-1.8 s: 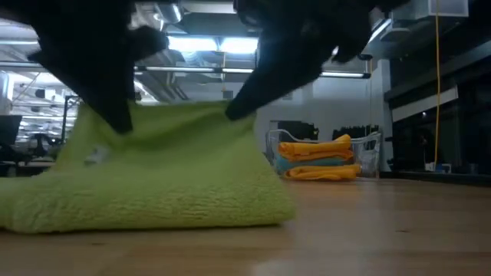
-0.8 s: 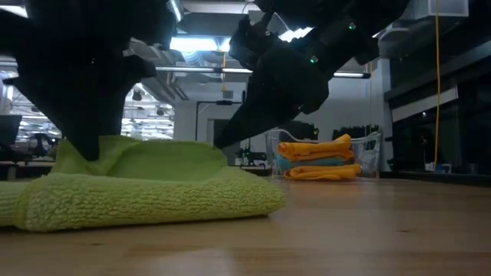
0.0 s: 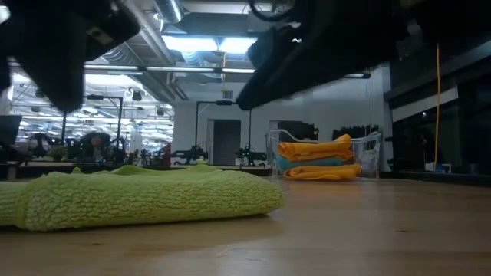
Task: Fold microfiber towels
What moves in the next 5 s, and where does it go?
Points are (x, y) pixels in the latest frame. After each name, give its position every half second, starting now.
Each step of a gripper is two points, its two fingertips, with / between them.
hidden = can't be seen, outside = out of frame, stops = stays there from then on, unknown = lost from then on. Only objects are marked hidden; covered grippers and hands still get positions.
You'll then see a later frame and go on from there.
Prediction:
green microfiber towel: (138, 197) (138, 197) (138, 198) (135, 200) (130, 200) (131, 189) (154, 150) (195, 113) (189, 141) (225, 89) (214, 172)
robot's left gripper: (75, 105)/(13, 88) (85, 153)/(2, 154) (83, 203)/outside (81, 215)/outside (71, 220)/outside (43, 245)/(23, 256) outside outside (90, 135)/(90, 135) outside (86, 147)/(86, 147)
robot's right gripper: (262, 100)/(236, 109) (252, 155)/(227, 147) (243, 185)/(219, 170) (239, 228)/(218, 206) (237, 249)/(218, 226) (226, 237)/(225, 236) (282, 115)/(280, 117) (349, 19)/(346, 23) (286, 130)/(285, 131) outside (266, 138)/(265, 139)

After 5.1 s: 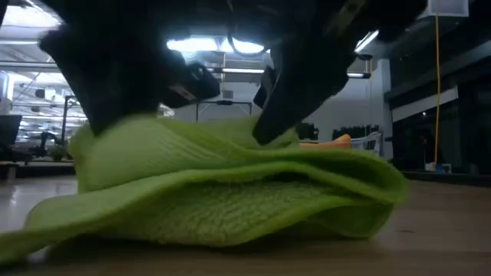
green microfiber towel: (211, 186) (208, 165) (188, 136) (185, 158) (178, 158) (176, 163) (171, 154) (171, 150) (167, 152) (168, 160) (180, 185)
robot's left gripper: (98, 164)/(98, 164) (147, 163)/(147, 163) (158, 78)/(158, 78) (84, 127)/(84, 127) (103, 122)/(103, 122) (24, 179)/(24, 179) (24, 122)/(24, 122) (13, 142)/(12, 142) (60, 130)/(60, 130) (84, 151)/(84, 151) (113, 195)/(113, 195)
robot's right gripper: (259, 146)/(259, 147) (241, 149)/(241, 149) (236, 85)/(236, 85) (330, 168)/(328, 168) (291, 152)/(290, 153) (322, 168)/(321, 168) (302, 149)/(301, 150) (306, 127)/(304, 129) (292, 126)/(290, 129) (262, 150)/(261, 151) (247, 194)/(248, 194)

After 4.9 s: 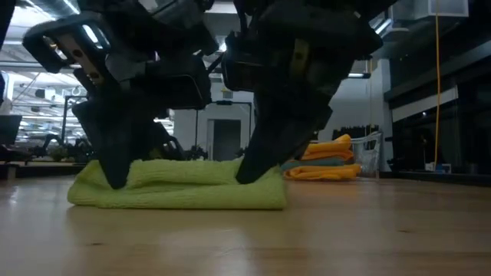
green microfiber towel: (178, 186) (188, 185) (207, 181) (207, 178) (201, 177) (198, 177) (188, 176) (187, 174) (194, 172) (199, 172) (201, 176)
robot's left gripper: (108, 195)/(108, 195) (127, 194)/(127, 194) (164, 149)/(164, 148) (169, 152)/(166, 148) (184, 143)/(174, 135) (165, 161)/(162, 160) (148, 198)/(146, 198) (147, 220)/(145, 221) (145, 221)/(143, 222) (133, 114)/(128, 111) (185, 133)/(182, 131)
robot's right gripper: (248, 192)/(248, 193) (249, 196)/(249, 196) (244, 191)/(244, 191) (267, 202)/(267, 202) (273, 204)/(272, 204) (271, 202)/(270, 203) (251, 185)/(251, 185) (263, 162)/(263, 162) (257, 194)/(257, 194) (257, 203)/(257, 203) (257, 205)/(257, 204)

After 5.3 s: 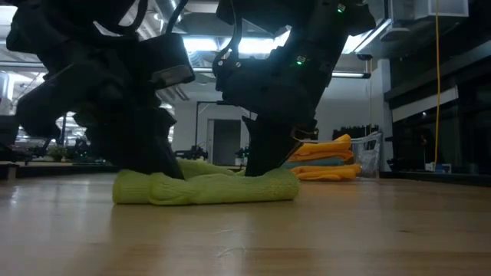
green microfiber towel: (206, 185) (214, 184) (191, 184) (191, 184) (191, 184) (191, 184) (191, 184) (191, 184) (191, 184) (189, 182) (185, 182)
robot's left gripper: (180, 196)/(178, 197) (174, 216)/(173, 217) (169, 179)/(167, 179) (170, 144)/(168, 144) (168, 148)/(166, 148) (174, 150)/(173, 150) (175, 151)/(174, 151) (175, 152)/(174, 152) (171, 164)/(170, 164) (163, 177)/(161, 177) (158, 181)/(157, 181)
robot's right gripper: (257, 206)/(257, 205) (253, 189)/(259, 185) (262, 120)/(272, 123) (229, 78)/(230, 92) (216, 184)/(210, 157) (226, 190)/(216, 155) (208, 178)/(196, 140) (226, 192)/(211, 138) (207, 227)/(199, 167) (207, 224)/(201, 172) (215, 224)/(207, 173)

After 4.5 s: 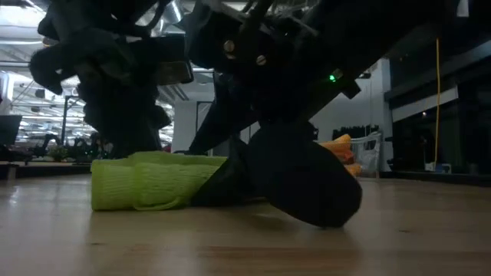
green microfiber towel: (189, 182) (185, 182) (183, 182) (181, 183) (181, 183) (185, 182) (216, 157) (285, 97) (319, 83) (316, 128) (315, 133)
robot's left gripper: (163, 177)/(161, 177) (158, 181)/(157, 181) (161, 204)/(160, 204) (150, 207)/(148, 207) (160, 205)/(159, 205) (163, 204)/(161, 204) (139, 145)/(138, 145) (148, 70)/(148, 69) (145, 76)/(145, 75) stops
robot's right gripper: (207, 224)/(201, 172) (215, 224)/(207, 173) (214, 223)/(203, 172) (214, 227)/(198, 175) (211, 231)/(196, 190) (202, 225)/(194, 204) (217, 199)/(216, 197) (274, 72)/(274, 71) (326, 82)/(326, 81) (313, 125)/(313, 124) (310, 136)/(312, 128)

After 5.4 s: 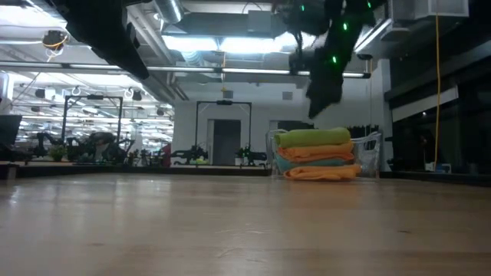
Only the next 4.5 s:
robot's left gripper: (147, 77)/(146, 76) (147, 77)/(146, 76) (150, 76)/(150, 76) (152, 76)/(151, 75) (154, 76)/(153, 75) (155, 51)/(155, 50) (134, 64)/(134, 63) (131, 73)/(130, 72) stops
robot's right gripper: (313, 119)/(315, 110) (306, 117)/(319, 113) (310, 142)/(326, 142) (297, 117)/(310, 119) (271, 35)/(277, 51) (299, 43)/(300, 62) (335, 29)/(330, 50) (350, 52)/(345, 70) (378, 34)/(371, 50) (385, 70)/(377, 81)

